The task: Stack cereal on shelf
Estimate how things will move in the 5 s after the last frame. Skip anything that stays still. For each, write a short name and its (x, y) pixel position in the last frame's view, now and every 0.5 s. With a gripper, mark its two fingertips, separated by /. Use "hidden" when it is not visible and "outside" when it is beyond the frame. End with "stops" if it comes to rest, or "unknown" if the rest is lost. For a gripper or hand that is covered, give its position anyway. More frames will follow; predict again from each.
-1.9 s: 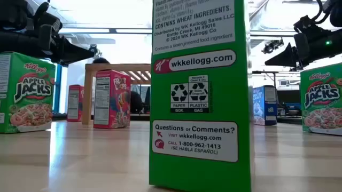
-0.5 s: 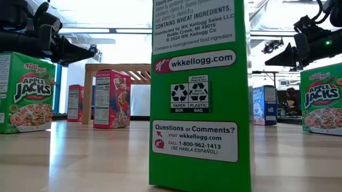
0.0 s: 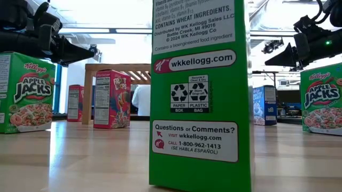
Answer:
robot's right gripper: (265, 64)/(265, 64) (265, 64)/(265, 64) (265, 64)/(265, 64) (264, 63)/(264, 63) outside (258, 6)/(258, 6) (271, 40)/(273, 44) (311, 32)/(326, 37) (316, 42)/(336, 46) (318, 70)/outside (315, 92)/(332, 93)

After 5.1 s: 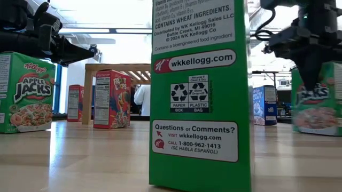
robot's right gripper: (308, 91)/(321, 93) (280, 56)/(289, 61) outside/(206, 0) (198, 44)/(199, 47) (202, 50)/(203, 51) (194, 47)/(197, 50) (200, 22)/(201, 25) (214, 51)/(214, 51) (200, 67)/(200, 67) (192, 69)/(192, 69) (181, 63)/(181, 63)

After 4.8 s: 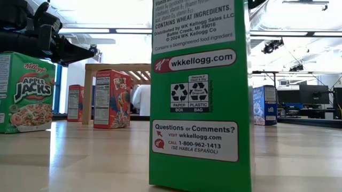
robot's right gripper: (187, 56)/(187, 56) (184, 65)/(184, 65) (182, 61)/(182, 61) (184, 59)/(184, 59) (171, 53)/(171, 53) (174, 56)/(174, 56) (176, 51)/(176, 51) (178, 54)/(178, 54) (186, 51)/(186, 51) (243, 54)/(252, 55) (253, 81)/(268, 81)

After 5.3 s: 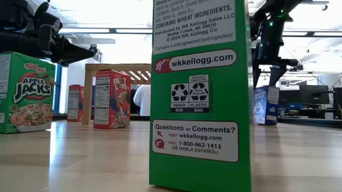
blue Frosted Flakes cereal box: (265, 106) (263, 106) (260, 106) (259, 106) (255, 103) (255, 89) hidden hidden hidden hidden hidden
robot's right gripper: (254, 90)/(269, 90) (249, 88)/(265, 89) (249, 85)/(266, 85) (248, 97)/(263, 96) (246, 95)/(255, 95) (246, 69)/(253, 69) (222, 30)/(225, 32) (198, 42)/(200, 43) (194, 51)/(196, 52) (189, 38)/(193, 39) (214, 42)/(214, 43)

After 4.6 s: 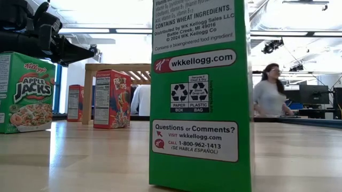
robot's left gripper: (94, 55)/(94, 55) (94, 55)/(94, 55) (94, 55)/(94, 55) (94, 55)/(94, 55) (94, 55)/(94, 55) (94, 55)/(94, 55) (94, 54)/(94, 54) (94, 47)/(94, 47) (88, 15)/(88, 15) (88, 11)/(88, 11) (98, 15)/(98, 15)
robot's right gripper: (190, 32)/(193, 33) (213, 49)/(213, 49) (207, 63)/(207, 63) (204, 61)/(204, 61) (209, 52)/(209, 52) (223, 34)/(223, 34) (240, 34)/(240, 34) (246, 29)/(246, 29) (252, 36)/(252, 36) (252, 33)/(252, 33) (252, 33)/(252, 33)

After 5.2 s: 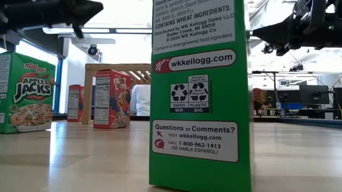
red Froot Loops cereal box: (112, 99) (112, 99) (112, 99) (112, 99) (112, 99) (112, 99) (112, 99) (112, 99) (113, 91) (130, 50) (147, 8)
robot's left gripper: (105, 7)/(104, 5) (114, 11)/(114, 11) (111, 33)/(112, 29) (116, 48)/(123, 37) (103, 51)/(119, 37) (99, 64)/(115, 57) (102, 75)/(118, 71) (106, 82)/(120, 79) (113, 74)/(120, 71) (119, 33)/(123, 23) outside

